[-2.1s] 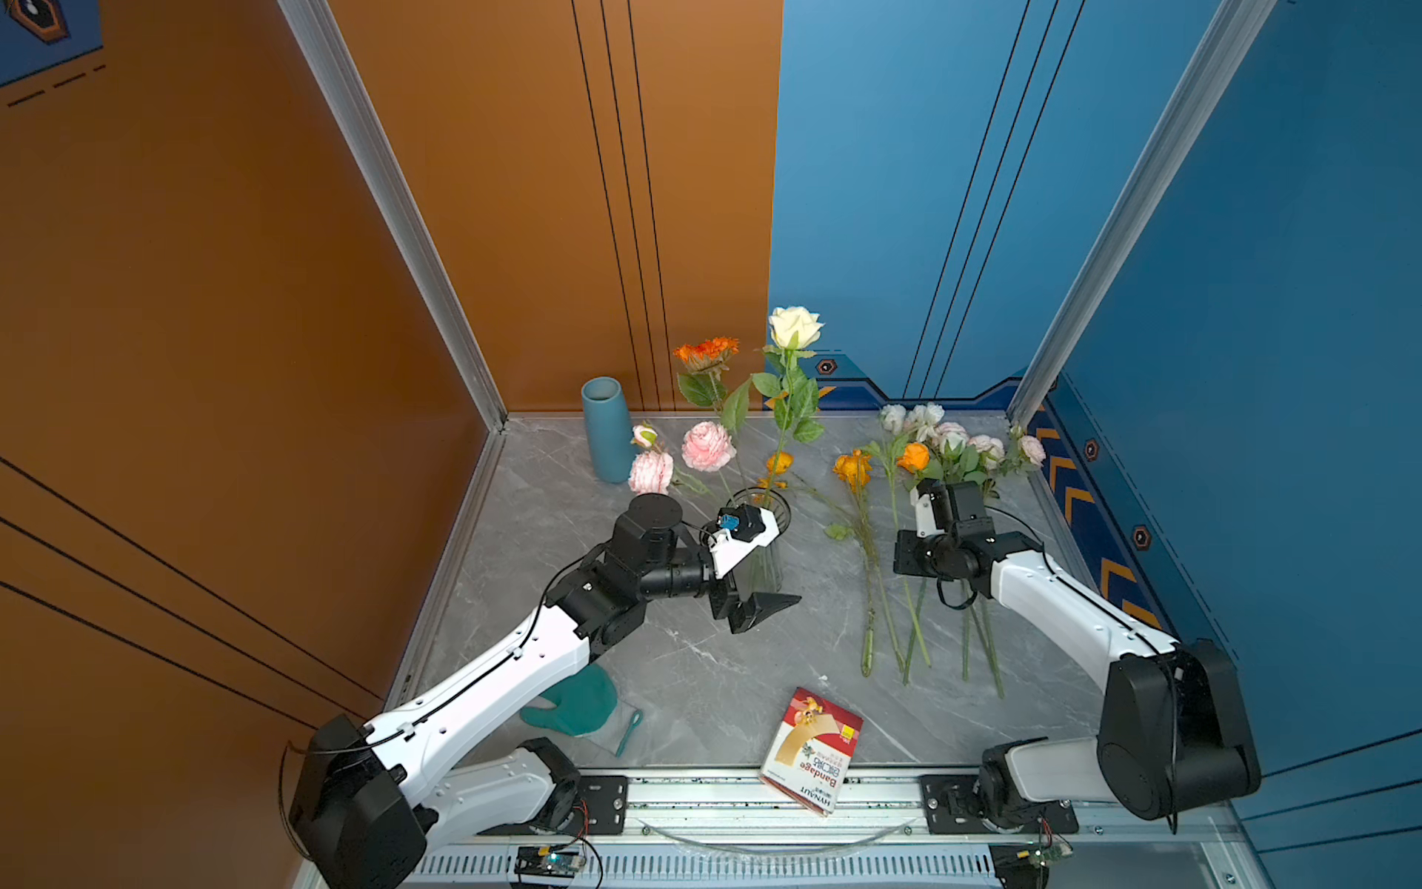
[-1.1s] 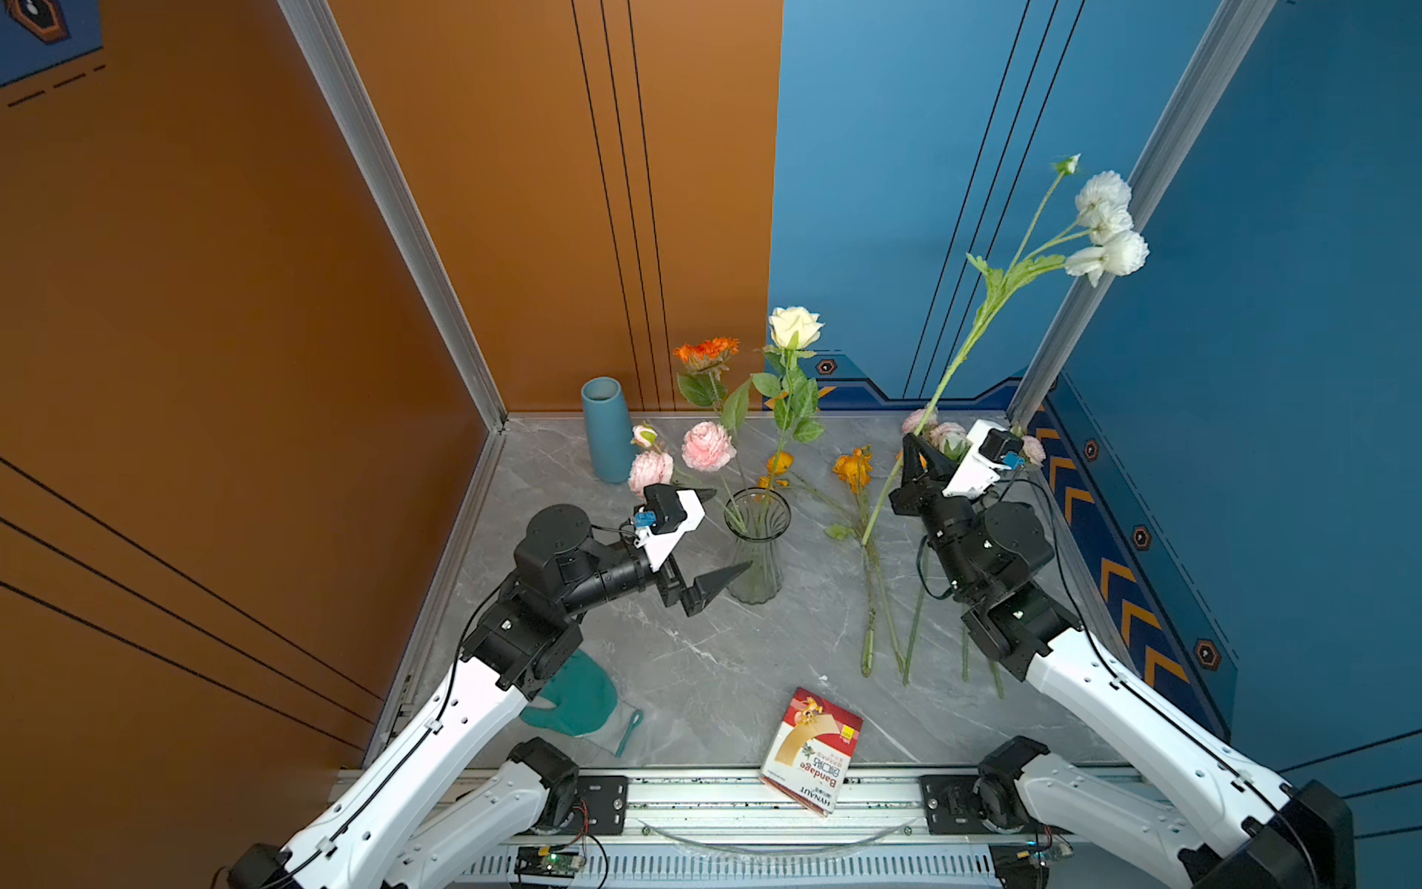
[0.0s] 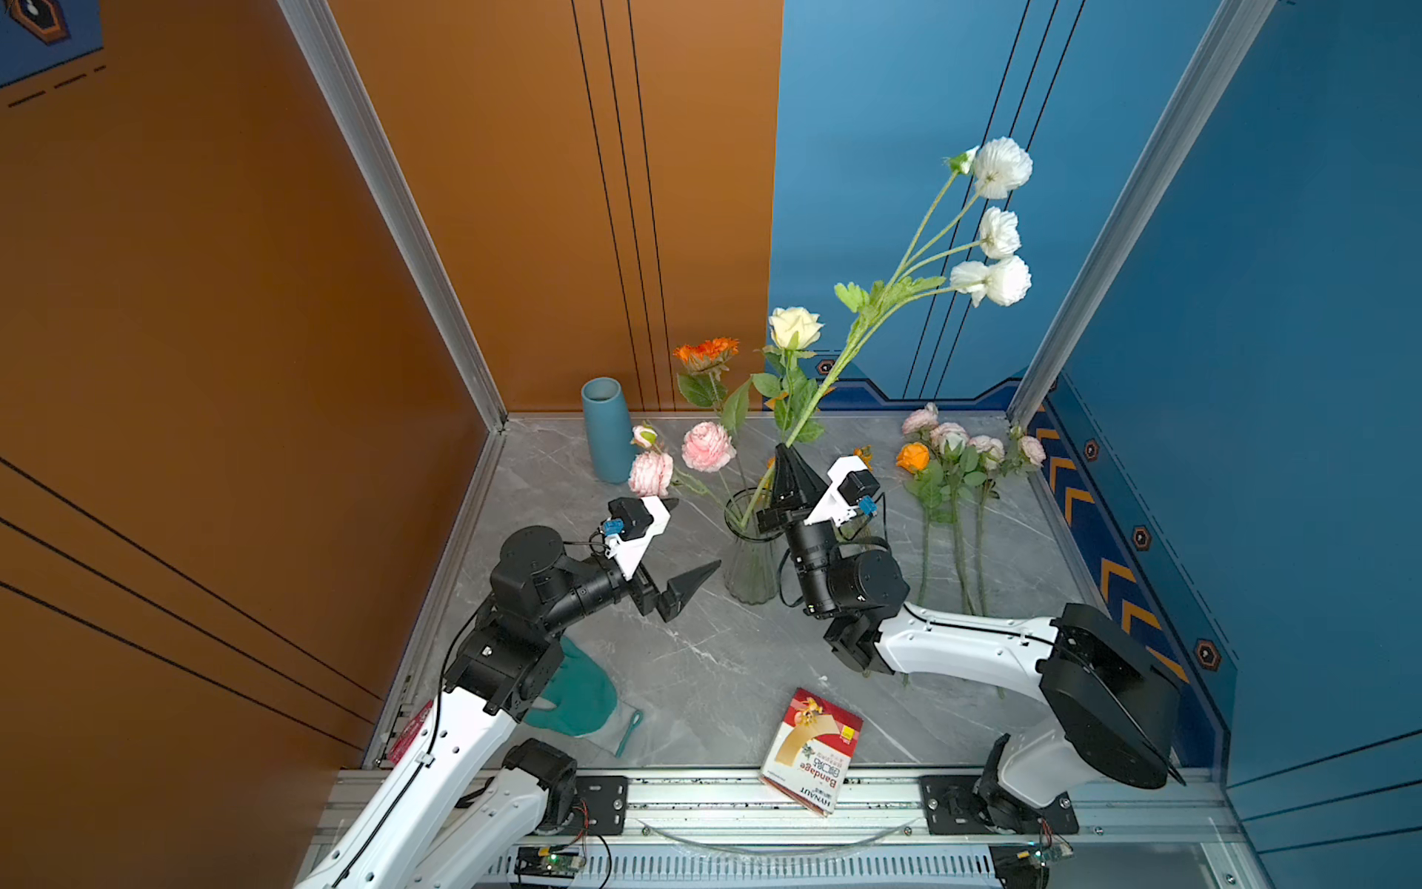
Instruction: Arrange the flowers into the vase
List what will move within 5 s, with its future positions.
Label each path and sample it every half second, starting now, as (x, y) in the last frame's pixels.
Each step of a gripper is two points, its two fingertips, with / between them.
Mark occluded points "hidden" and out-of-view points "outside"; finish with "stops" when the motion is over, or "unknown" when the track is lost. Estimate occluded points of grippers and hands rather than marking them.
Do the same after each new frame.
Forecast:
white ranunculus stem: (902, 307) (884, 340) (858, 363) (864, 403) (892, 451) (880, 450) (875, 456) (891, 469) stops
robot's left gripper: (677, 502)/(717, 561) (680, 503)/(719, 562) (682, 503)/(720, 561) (683, 503)/(721, 561) (685, 504)/(722, 562) (684, 503)/(722, 561) (685, 504)/(722, 561) (685, 504)/(721, 561) (686, 504)/(722, 561) (698, 511)/(731, 568) (741, 552)/(765, 616)
robot's right gripper: (782, 445)/(785, 445) (777, 467)/(780, 466) (759, 489)/(762, 489) (752, 501)/(767, 499) (736, 516)/(783, 507) (714, 508)/(776, 492) (719, 533)/(779, 508) (744, 551)/(801, 523) (770, 580)/(824, 550) (836, 619)/(871, 606) (897, 597)/(916, 600)

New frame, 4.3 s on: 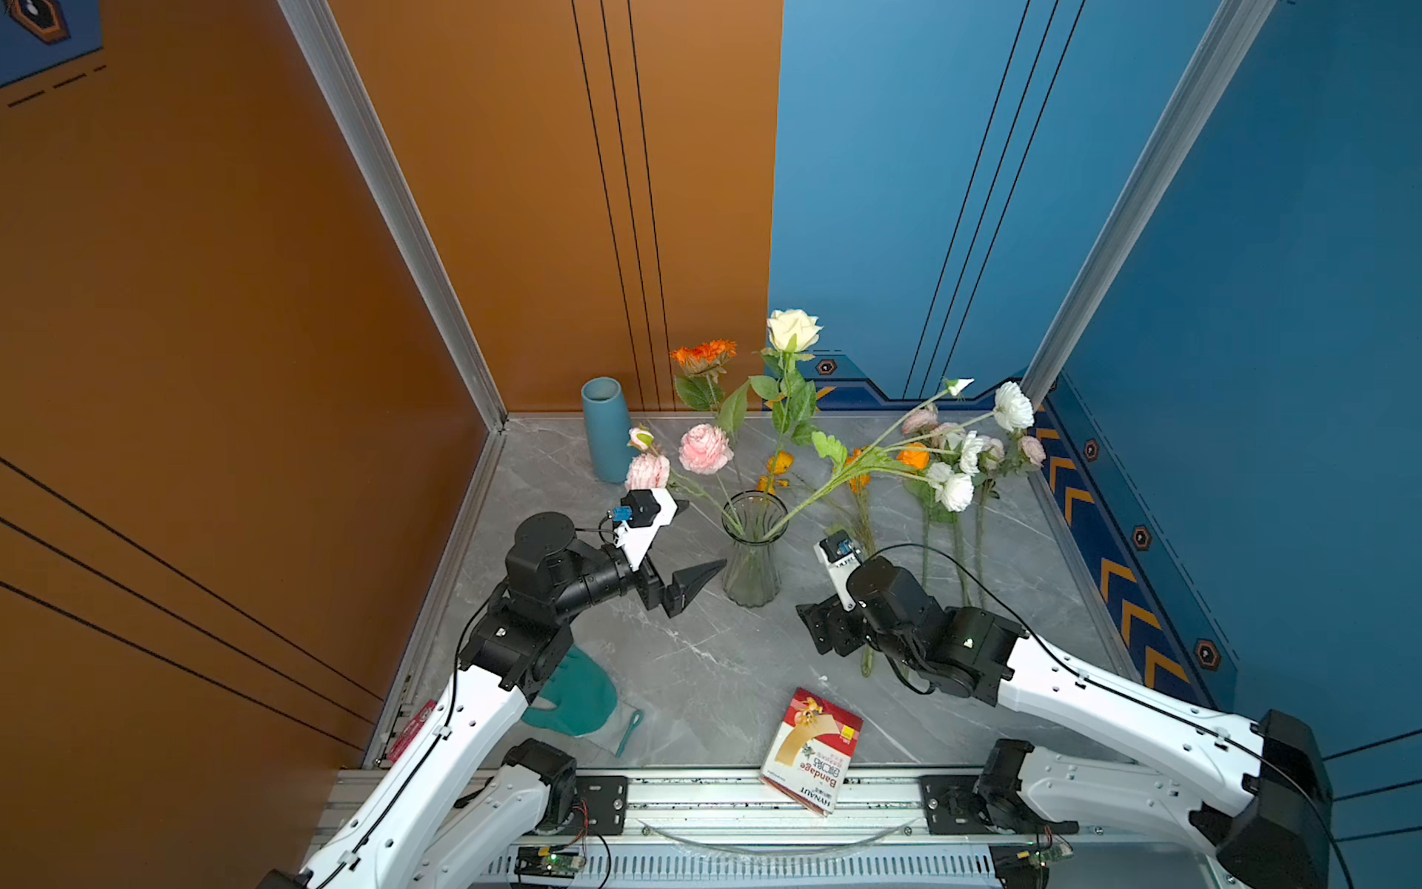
orange poppy stem: (853, 533) (853, 533) (853, 533) (853, 533) (859, 527) (887, 501) (948, 470) (1070, 402) (1089, 331) (919, 319) (750, 352)
robot's left gripper: (687, 505)/(723, 561) (735, 540)/(760, 604) (739, 552)/(763, 615) (738, 552)/(763, 615) (737, 550)/(762, 613) (736, 552)/(761, 615) (736, 551)/(761, 615) (734, 550)/(759, 615) (726, 545)/(753, 611) (700, 548)/(734, 616) (683, 549)/(721, 612)
robot's right gripper: (799, 609)/(845, 583) (886, 607)/(909, 608) (879, 580)/(895, 582) (871, 575)/(886, 576) (875, 574)/(878, 574) (894, 544)/(898, 544) (943, 530)/(947, 531) (1027, 482)/(1030, 484) (1038, 430)/(1043, 432) (922, 458)/(926, 457) (769, 469)/(773, 466)

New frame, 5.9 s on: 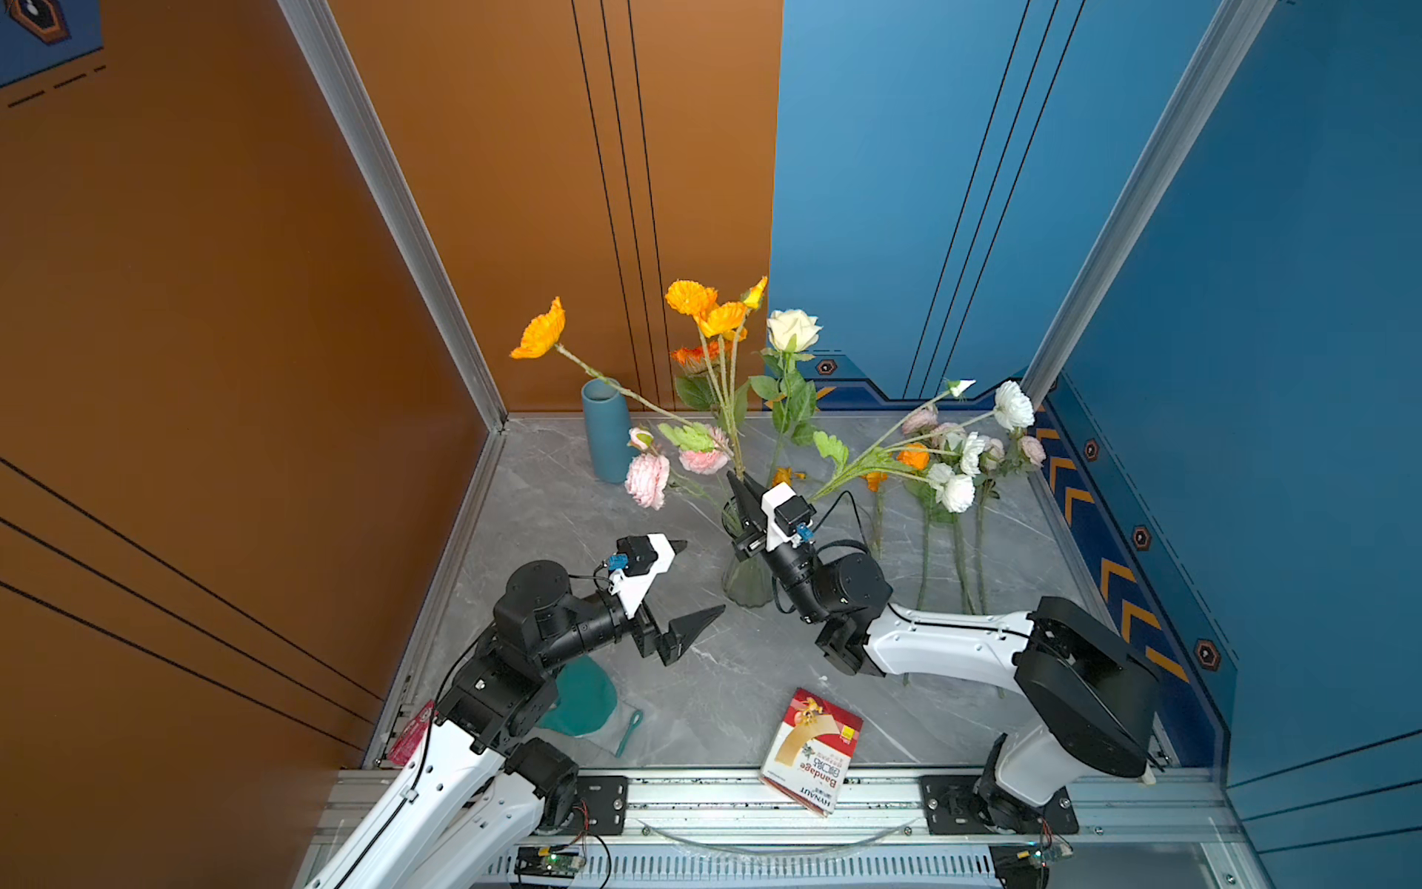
white ranunculus stem: (889, 467) (889, 467) (889, 467) (889, 467) (887, 464) (870, 440) (854, 417) (861, 422) (869, 425) (878, 418) (840, 349)
orange poppy stem: (678, 407) (681, 426) (684, 444) (682, 462) (669, 510) (684, 533) (699, 556) (730, 549) (749, 529) (744, 488) (703, 417)
clear glass vase: (755, 547) (755, 547) (755, 547) (755, 547) (755, 547) (755, 547) (755, 547) (755, 547) (755, 542) (752, 527) (734, 461)
cream rose: (784, 422) (784, 422) (784, 422) (784, 422) (785, 422) (785, 422) (786, 422) (788, 422) (792, 419) (804, 411) (790, 357)
red-orange flower: (720, 433) (720, 433) (720, 433) (720, 433) (721, 433) (728, 432) (735, 431) (735, 431) (735, 426) (735, 411) (703, 355)
pink peony stem: (693, 485) (693, 485) (693, 485) (693, 485) (693, 484) (693, 482) (693, 480) (695, 480) (696, 475) (696, 460) (671, 404)
robot's left gripper: (686, 545)/(722, 606) (689, 545)/(724, 607) (692, 545)/(726, 607) (692, 545)/(726, 606) (691, 543)/(725, 603) (698, 549)/(733, 605) (711, 567)/(750, 621) (714, 566)/(757, 608) (734, 517)/(781, 551) (751, 506)/(783, 528) (724, 418)/(755, 434)
robot's right gripper: (731, 472)/(735, 469) (737, 476)/(741, 473) (734, 491)/(748, 483) (734, 505)/(753, 492) (735, 522)/(774, 496) (740, 504)/(791, 475) (759, 535)/(809, 508) (797, 577)/(849, 545) (811, 604)/(860, 571) (797, 607)/(845, 572) (798, 598)/(845, 566)

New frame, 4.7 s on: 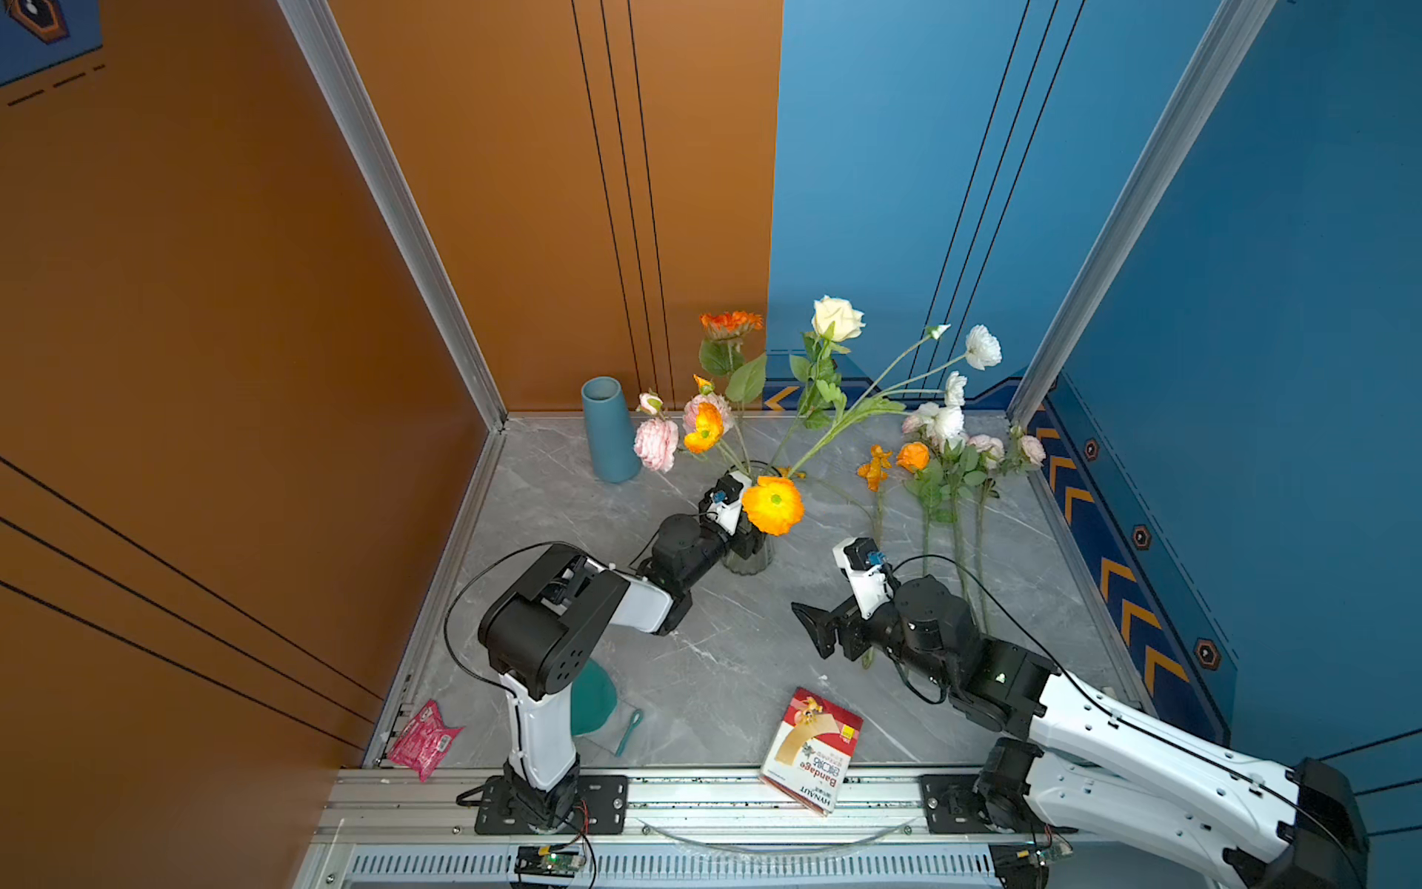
white ranunculus stem: (882, 416) (793, 296) (831, 318) stops
orange poppy stem: (742, 469) (682, 382) (720, 382) (729, 392) (738, 402) stops
clear glass vase: (751, 520) (722, 424) (735, 431) stops
teal vase: (609, 429) (609, 429) (609, 429) (609, 429) (609, 429) (609, 429) (610, 429) (611, 429) (622, 496) (722, 568) (763, 575)
cream rose: (809, 407) (747, 313) (764, 322) stops
red-orange flower: (735, 404) (664, 331) (700, 331) stops
pink peony stem: (696, 453) (653, 378) (682, 369) stops
robot's left gripper: (748, 480)/(778, 502) (713, 390)/(743, 402) (722, 391)/(764, 409) (712, 420)/(754, 438) (635, 450)/(688, 457) (583, 409)/(637, 407) (572, 397)/(624, 396) (588, 390)/(631, 391) (597, 451)/(645, 455) (724, 525)/(767, 555) (759, 522)/(799, 553)
robot's right gripper: (794, 606)/(841, 571) (802, 594)/(849, 563) (816, 587)/(864, 558) (817, 588)/(865, 559) (791, 580)/(835, 551) (792, 571)/(837, 541) (796, 573)/(841, 543) (801, 576)/(846, 546) (807, 591)/(851, 560) (823, 593)/(870, 570) (837, 590)/(886, 572)

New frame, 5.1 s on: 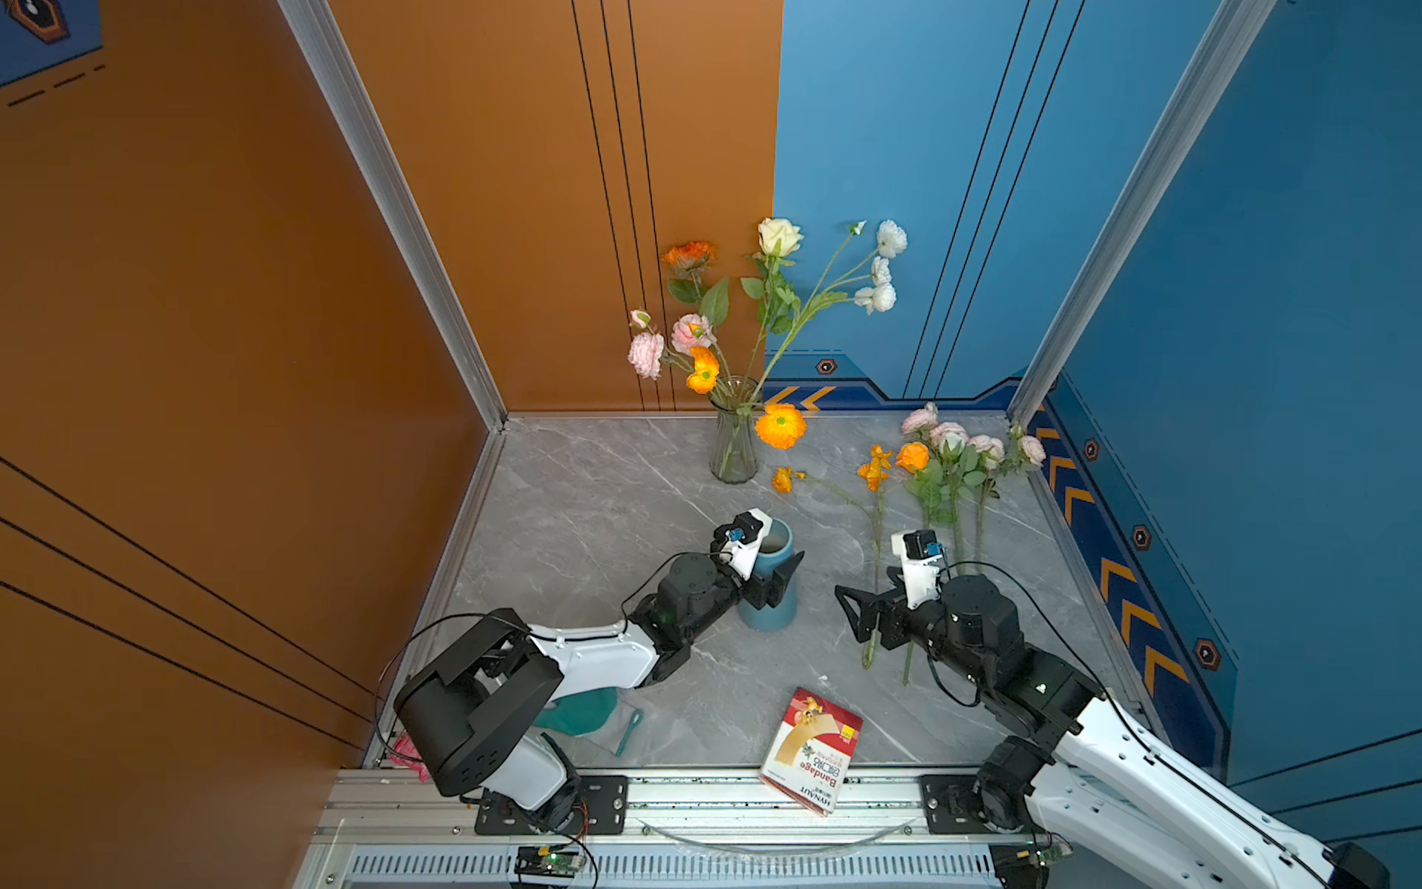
orange poppy stem with drooping bloom: (855, 529) (855, 529) (855, 529) (855, 529) (855, 529) (864, 517) (904, 459) (898, 361) (720, 356) (691, 393) (702, 427)
robot's left gripper: (763, 523)/(802, 553) (769, 514)/(814, 558) (772, 492)/(813, 545) (783, 557)/(798, 628) (771, 556)/(786, 628) (764, 551)/(781, 623) (754, 541)/(773, 612) (715, 509)/(743, 575) (716, 511)/(742, 577) (720, 515)/(744, 582) (727, 521)/(748, 585)
robot's right gripper: (837, 591)/(886, 573) (837, 590)/(887, 575) (867, 576)/(916, 582) (870, 586)/(899, 593) (867, 572)/(884, 576) (871, 577)/(873, 577) (894, 535)/(896, 535) (940, 459)/(942, 459) (790, 471)/(792, 469) (772, 477)/(774, 476) (778, 506)/(780, 505)

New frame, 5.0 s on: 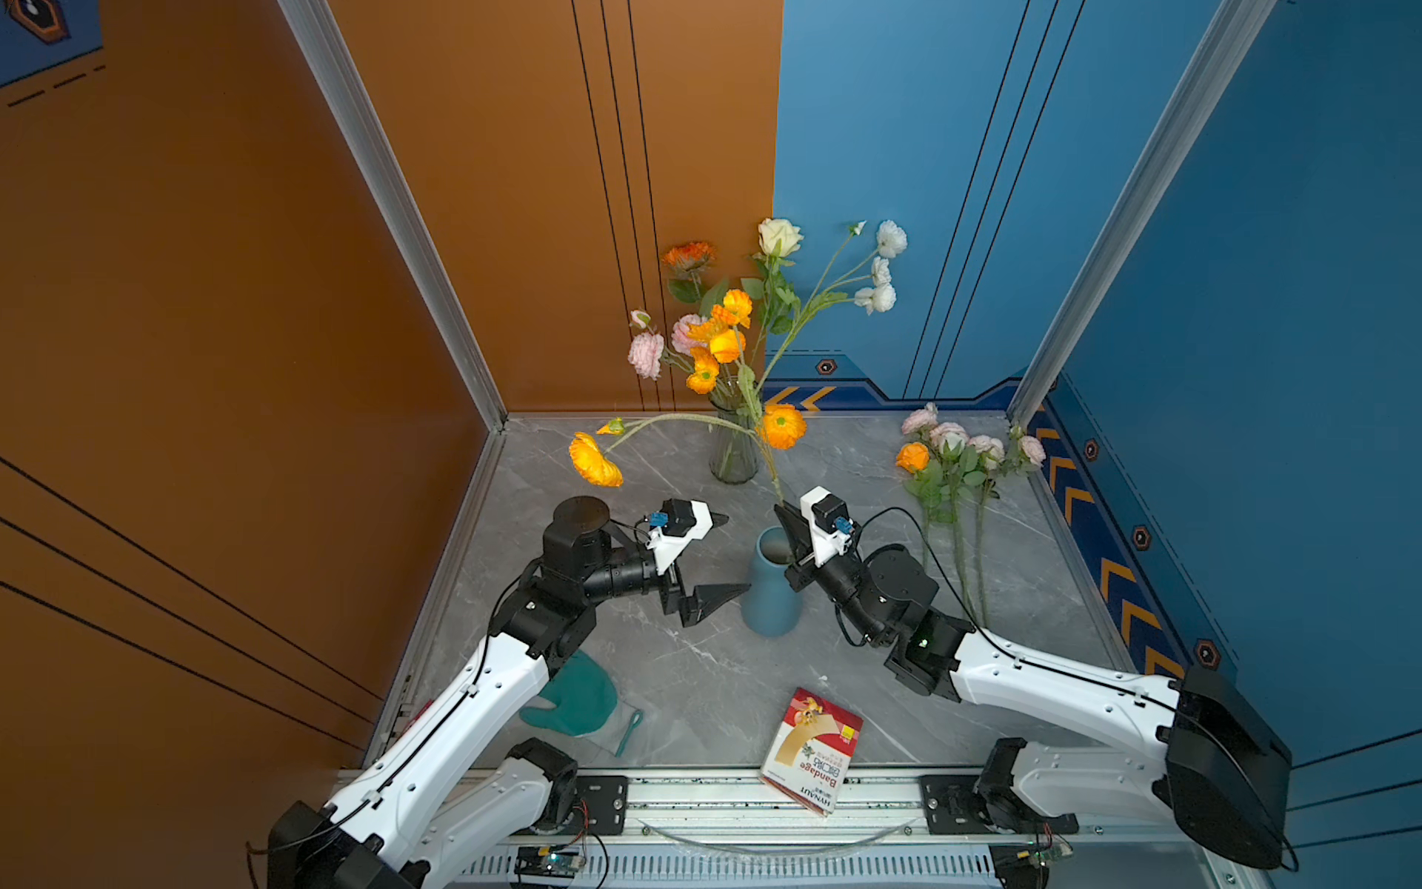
orange poppy stem with drooping bloom: (702, 427) (708, 462) (715, 473) (717, 475) (717, 475) (726, 469) (715, 476) stops
orange rose: (918, 545) (918, 545) (918, 545) (918, 545) (918, 545) (918, 545) (918, 545) (913, 542) (887, 539) (897, 475) (915, 402)
robot's left gripper: (727, 521)/(748, 585) (730, 523)/(750, 588) (733, 526)/(752, 591) (748, 534)/(765, 602) (768, 554)/(783, 624) (770, 555)/(784, 626) (770, 555)/(784, 626) (769, 555)/(784, 626) (769, 555)/(783, 626) (760, 546)/(776, 617) (739, 530)/(759, 601)
robot's right gripper: (778, 506)/(780, 505) (768, 522)/(775, 518) (766, 529)/(785, 517) (815, 510)/(857, 501) (912, 518)/(953, 530) (921, 553)/(945, 562) (919, 546)/(936, 553) (916, 546)/(921, 549) (885, 548)/(886, 549) (896, 499)/(897, 499) (905, 415)/(907, 415)

